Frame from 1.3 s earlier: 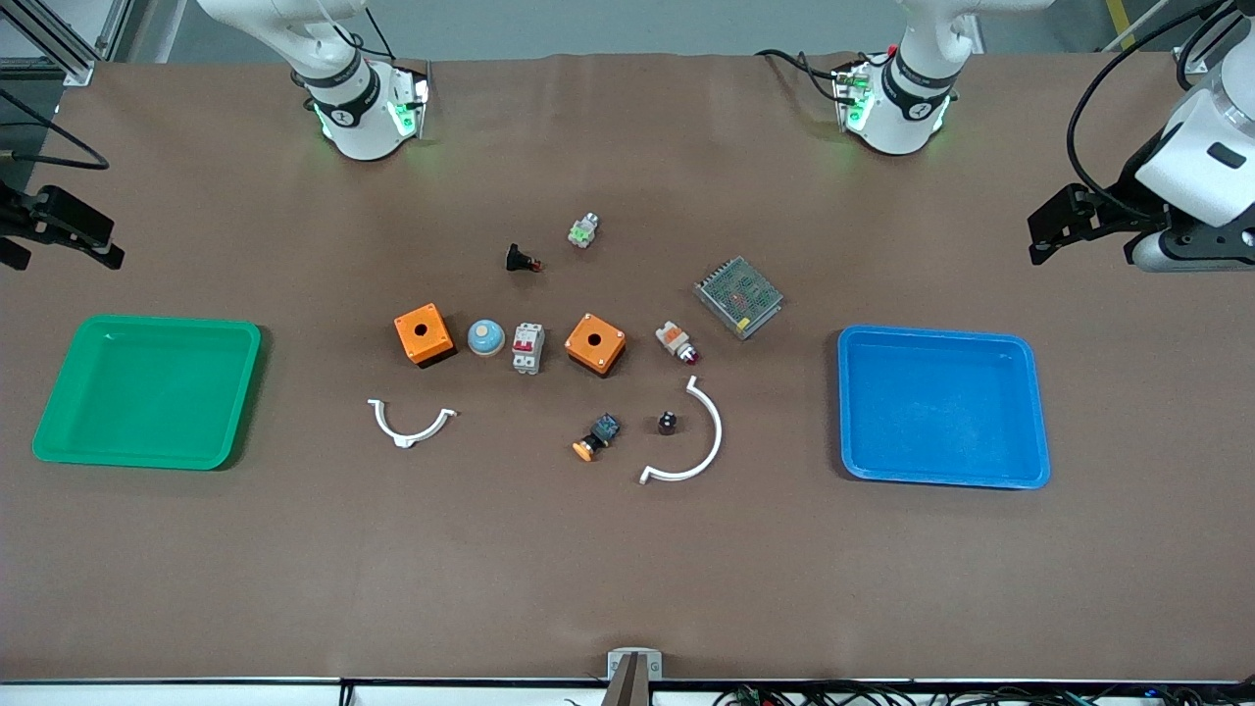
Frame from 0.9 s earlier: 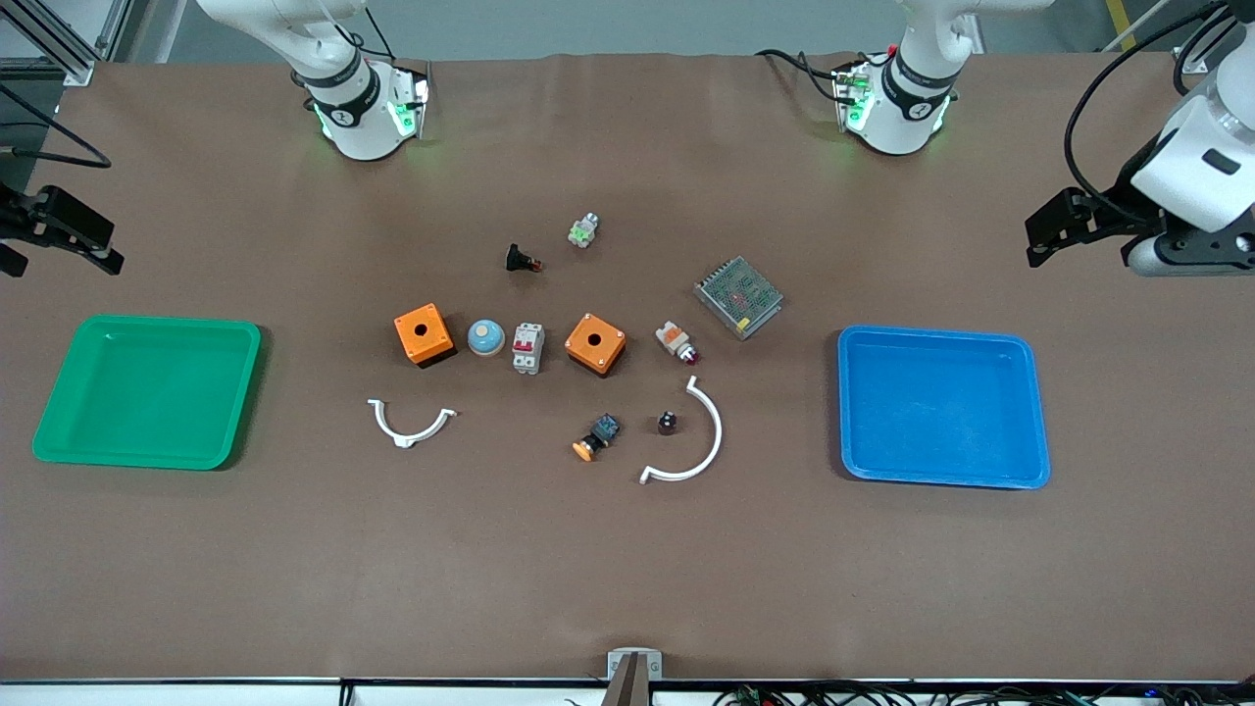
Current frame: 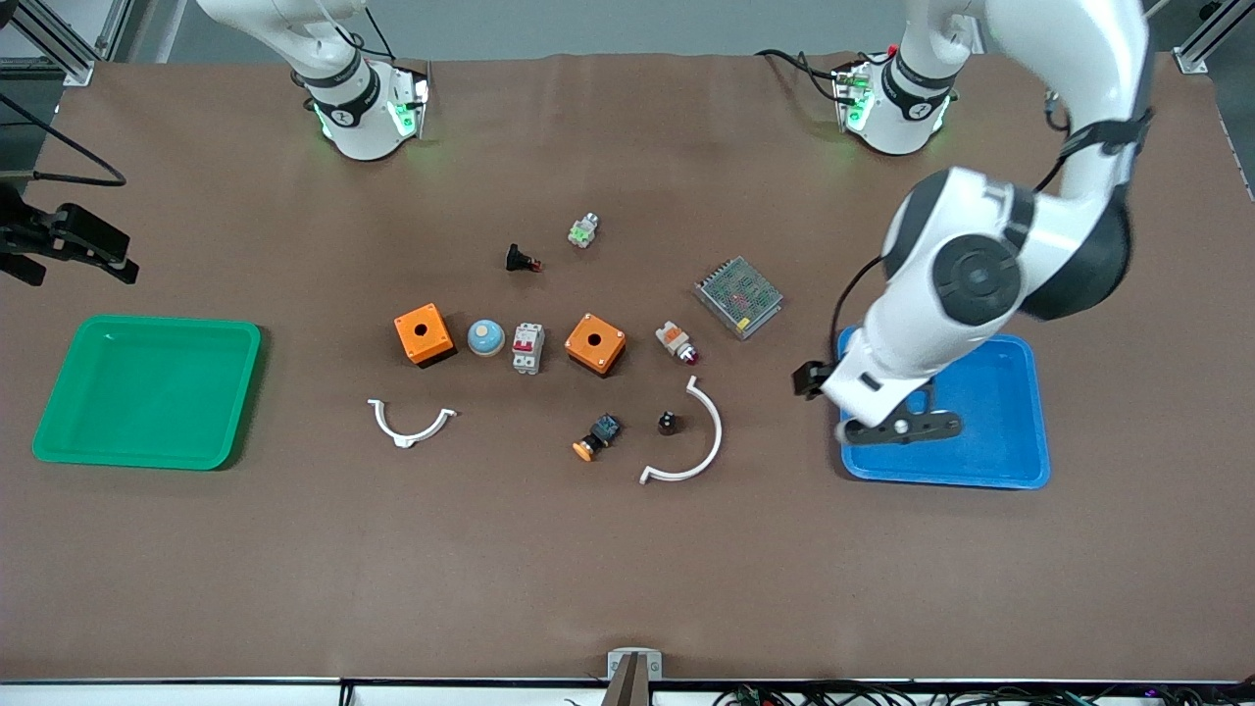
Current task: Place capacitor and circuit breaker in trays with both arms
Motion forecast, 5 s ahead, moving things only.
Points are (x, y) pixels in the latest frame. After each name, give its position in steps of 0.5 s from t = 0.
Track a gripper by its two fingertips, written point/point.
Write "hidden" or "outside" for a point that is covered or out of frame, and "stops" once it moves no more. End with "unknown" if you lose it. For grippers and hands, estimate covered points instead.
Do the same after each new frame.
small black capacitor: (667, 422) (667, 422) hidden hidden hidden hidden hidden hidden (840, 458) (906, 444) (927, 409)
white and red circuit breaker: (527, 347) (527, 347) (527, 347) (527, 347) (527, 347) (527, 347) (527, 347) (527, 347) (522, 346) (423, 337) (251, 325)
robot's left gripper: (811, 393)/(877, 388) (704, 438)/(761, 426) (661, 437)/(706, 425) (650, 433)/(687, 423) (650, 426)/(680, 419) (651, 424)/(678, 417) (657, 432)/(676, 428) (724, 451)/(744, 443) (846, 466)/(865, 455) (920, 445)/(937, 434) (925, 408)/(941, 398)
robot's right gripper: (45, 277)/(131, 275) (103, 285)/(181, 278) (329, 295)/(397, 292) (433, 311)/(490, 312) (486, 313)/(539, 316) (494, 329)/(545, 333) (504, 341)/(547, 344) (518, 347)/(538, 348) (516, 347)/(537, 348) (442, 325)/(465, 330) (234, 322)/(259, 326)

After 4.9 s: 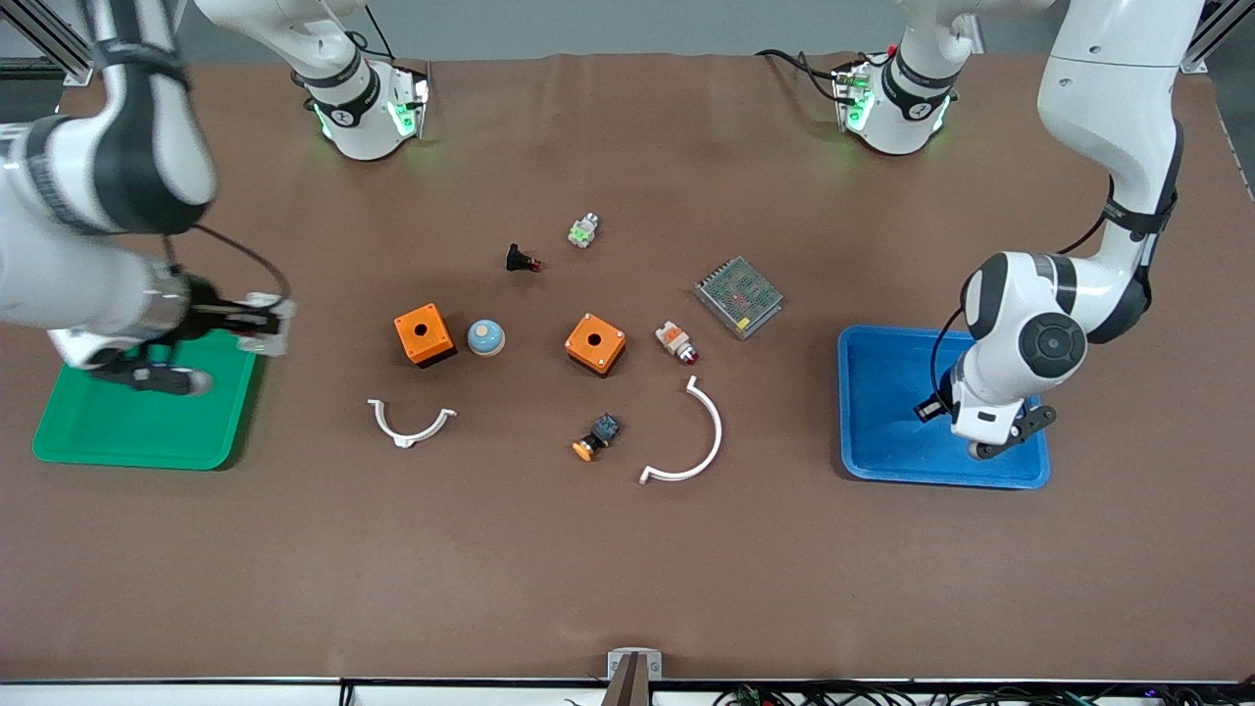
white and red circuit breaker: (265, 324) (165, 349) (137, 382) (128, 390) (133, 390) stops
robot's left gripper: (927, 411)/(943, 401) (918, 409)/(947, 392) (949, 438)/(999, 412) (1041, 434)/(1111, 413) (1087, 337)/(1171, 315) (1076, 283)/(1164, 276) (1075, 259)/(1162, 252) (1054, 251)/(1140, 246) stops
robot's right gripper: (255, 320)/(281, 325) (139, 348)/(162, 350) (125, 382)/(148, 383) (113, 387)/(135, 387) (127, 389)/(149, 389) (100, 367)/(150, 367) (59, 319)/(115, 322) (86, 264)/(150, 270) (112, 242)/(181, 248) (88, 249)/(160, 256) (52, 254)/(128, 262)

